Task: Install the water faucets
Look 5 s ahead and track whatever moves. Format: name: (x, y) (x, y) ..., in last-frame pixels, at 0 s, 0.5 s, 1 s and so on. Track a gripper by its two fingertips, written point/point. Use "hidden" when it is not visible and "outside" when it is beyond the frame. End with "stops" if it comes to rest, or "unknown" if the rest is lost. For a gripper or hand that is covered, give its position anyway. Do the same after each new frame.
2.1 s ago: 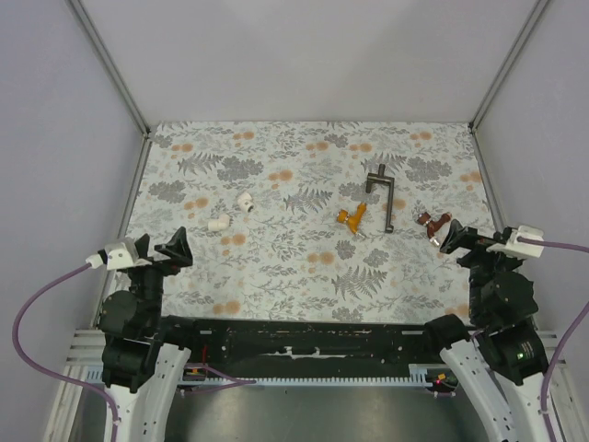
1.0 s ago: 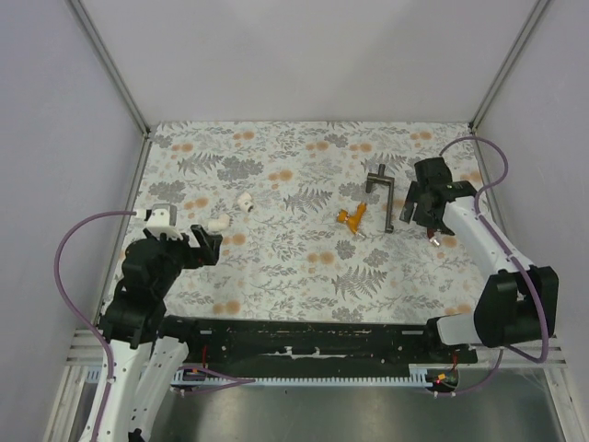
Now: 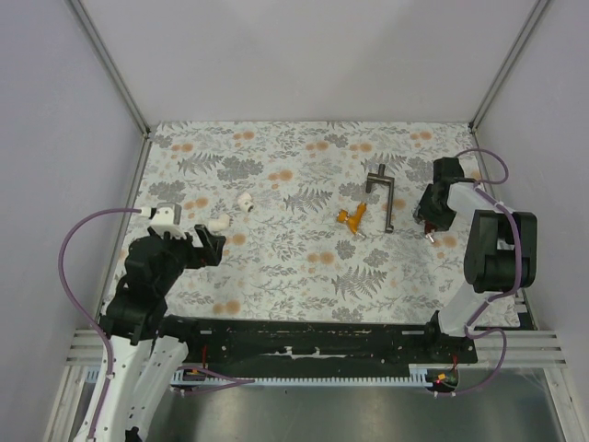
brown faucet with chrome knob: (430, 223) (424, 222) (392, 221) (336, 223) (319, 239) (318, 241) (315, 239) (301, 231) (293, 228) (288, 226) (297, 216)
robot's left gripper: (193, 237)/(223, 237) (198, 237)/(227, 238) (225, 235)/(249, 236) (252, 224)/(271, 225) (281, 239)/(299, 233) (300, 241)/(315, 228) (312, 232)/(317, 227) (287, 219)/(295, 215) (279, 218)/(289, 213) (279, 217)/(289, 212) (248, 207)/(276, 210)
robot's right gripper: (421, 222)/(437, 229) (422, 228)/(431, 232) (379, 217)/(387, 218) (337, 224)/(342, 223) (323, 237)/(327, 236) (320, 240)/(325, 239) (321, 239)/(325, 237) (320, 231)/(344, 215) (298, 240)/(315, 216) (288, 232)/(299, 219) (299, 225)/(304, 220)

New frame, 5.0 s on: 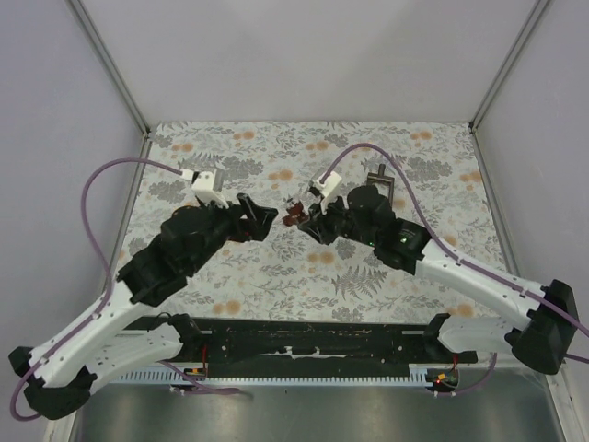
brown faucet with chrome knob: (297, 215) (304, 227) (304, 242) (302, 245) (300, 244) (300, 243) (306, 235) (336, 211) (340, 211) stops
robot's left gripper: (248, 207)/(275, 210) (266, 226)/(281, 262) (295, 240)/(300, 274) (295, 250)/(296, 261) (294, 249)/(296, 259) (292, 250)/(294, 260) (283, 229)/(293, 253) (221, 209)/(252, 214) (196, 209)/(230, 207) (190, 204)/(224, 201) (194, 224)/(220, 209)
robot's right gripper: (300, 225)/(304, 219) (311, 243)/(313, 235) (311, 254)/(312, 245) (307, 261)/(309, 239) (298, 260)/(300, 238) (297, 258)/(298, 245) (302, 244)/(304, 236) (328, 221)/(333, 215) (335, 223)/(340, 217) stops

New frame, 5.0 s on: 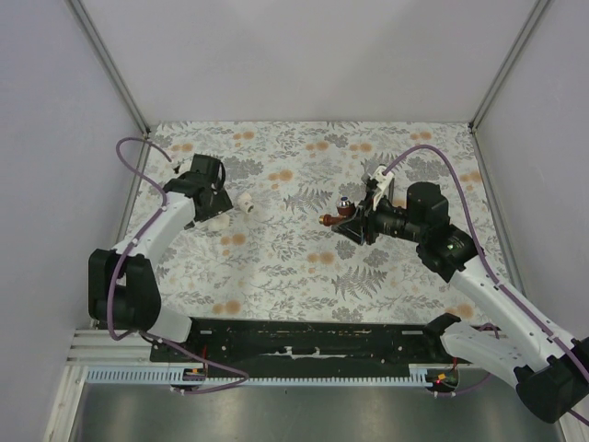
brown faucet with chrome knob: (341, 215) (341, 216) (341, 216) (341, 216) (341, 216) (341, 216) (340, 217) (337, 219) (307, 229) (288, 229) (278, 223)
white plastic elbow fitting: (245, 202) (245, 202) (245, 202) (245, 202) (245, 202) (245, 203) (245, 205) (243, 209) (245, 209) (245, 215) (242, 218)
robot's left gripper: (194, 223)/(221, 210) (204, 229)/(222, 210) (210, 220)/(228, 202) (225, 200)/(247, 190) (235, 205)/(254, 202) (234, 208)/(256, 205) (235, 207)/(254, 204) (238, 207)/(252, 204) (237, 200)/(250, 191) (229, 218)/(236, 204) (236, 219)/(243, 205)
robot's right gripper: (334, 227)/(338, 220) (333, 228)/(338, 222) (333, 229)/(337, 222) (333, 229)/(337, 222) (333, 229)/(337, 222) (333, 229)/(337, 222) (332, 229)/(337, 222) (330, 231)/(335, 225) (303, 239)/(306, 229) (280, 232)/(282, 222) (266, 229)/(269, 218)

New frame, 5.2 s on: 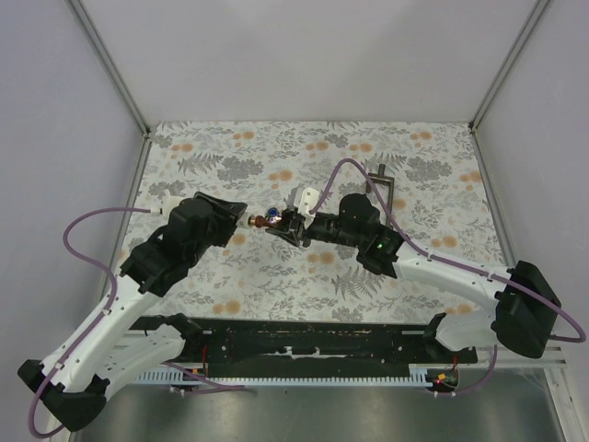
brown faucet with chrome knob: (272, 220) (305, 227) (315, 235) (320, 236) (322, 241) (323, 244) (324, 241) (325, 237) (316, 222) (308, 212) (309, 212)
white plastic elbow fitting: (241, 219) hidden hidden (260, 259) (260, 260) (258, 260) (256, 252) (253, 242) (253, 216) hidden hidden
robot's left gripper: (237, 220)/(243, 205) (242, 251)/(253, 238) (252, 263)/(263, 252) (243, 265)/(262, 249) (234, 254)/(259, 251) (242, 250)/(265, 250) (244, 262)/(261, 261) (249, 266)/(256, 264) (230, 197)/(240, 194) (243, 186)/(255, 184) (256, 184)/(268, 184)
robot's right gripper: (267, 229)/(270, 218) (300, 233)/(305, 224) (310, 242)/(316, 234) (313, 247)/(318, 240) (315, 252)/(320, 245) (318, 255)/(322, 248) (319, 254)/(323, 247) (320, 250)/(325, 243) (308, 228)/(311, 218) (302, 213)/(304, 201) (302, 219)/(303, 206)

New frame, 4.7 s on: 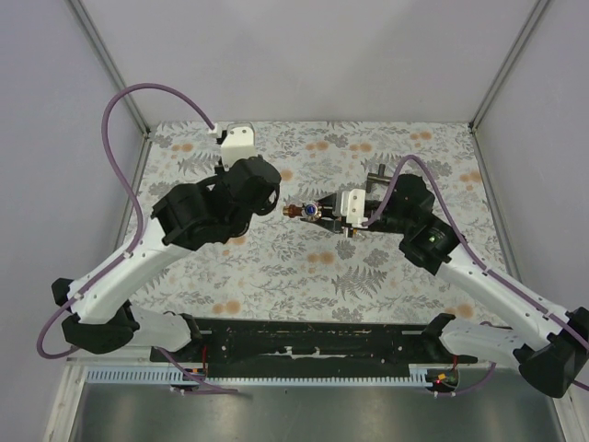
white plastic elbow fitting: hidden hidden hidden hidden hidden (279, 203) (275, 207) (270, 207) (267, 207) (264, 206) (265, 226)
robot's left gripper: (249, 185)/(261, 184) (259, 184)/(271, 184) (261, 186)/(274, 185) (259, 186)/(271, 186) (260, 187)/(272, 186) (263, 187)/(276, 187) (261, 191)/(273, 191) (257, 192)/(268, 191) (255, 194)/(266, 193) (253, 193)/(264, 194) (253, 190)/(263, 191)
robot's right gripper: (302, 217)/(303, 205) (305, 217)/(305, 204) (305, 208)/(306, 195) (302, 211)/(304, 199) (302, 212)/(303, 199) (302, 213)/(303, 201) (299, 215)/(301, 203) (294, 214)/(296, 204) (291, 213)/(294, 208) (287, 212)/(289, 212) (284, 210)/(285, 214)

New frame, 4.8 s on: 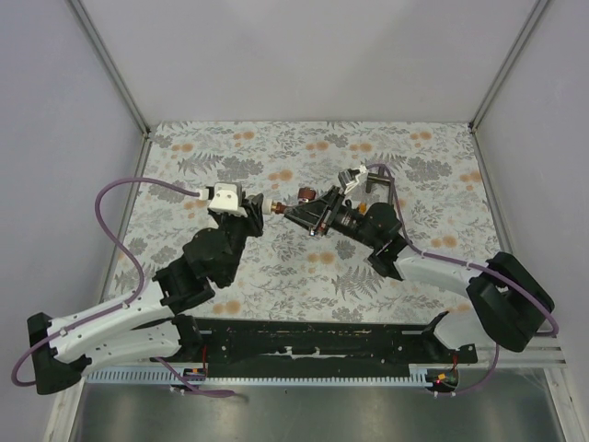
brown faucet with chrome knob: (298, 204) (301, 204) (316, 215) (326, 225) (328, 231) (329, 234) (330, 235) (330, 235) (330, 235) (332, 237) (334, 240)
white plastic elbow fitting: (263, 206) (268, 256) (213, 283) (175, 301) (175, 301) (175, 301) (175, 300) (179, 294) (182, 289) (191, 285) (209, 279)
robot's left gripper: (251, 193)/(262, 194) (280, 199)/(280, 199) (238, 208)/(251, 206) (205, 255)/(235, 244) (184, 272)/(208, 251) (169, 285)/(191, 261) (170, 301)/(188, 276) (195, 297)/(206, 280) (191, 290)/(207, 265) (173, 296)/(184, 273) (195, 282)/(206, 268)
robot's right gripper: (284, 210)/(285, 213) (284, 206)/(283, 211) (305, 221)/(308, 224) (317, 232)/(323, 231) (318, 238)/(324, 236) (322, 240)/(328, 236) (323, 243)/(329, 238) (323, 242)/(330, 238) (323, 242)/(330, 238) (323, 242)/(330, 238) (327, 245)/(334, 241)

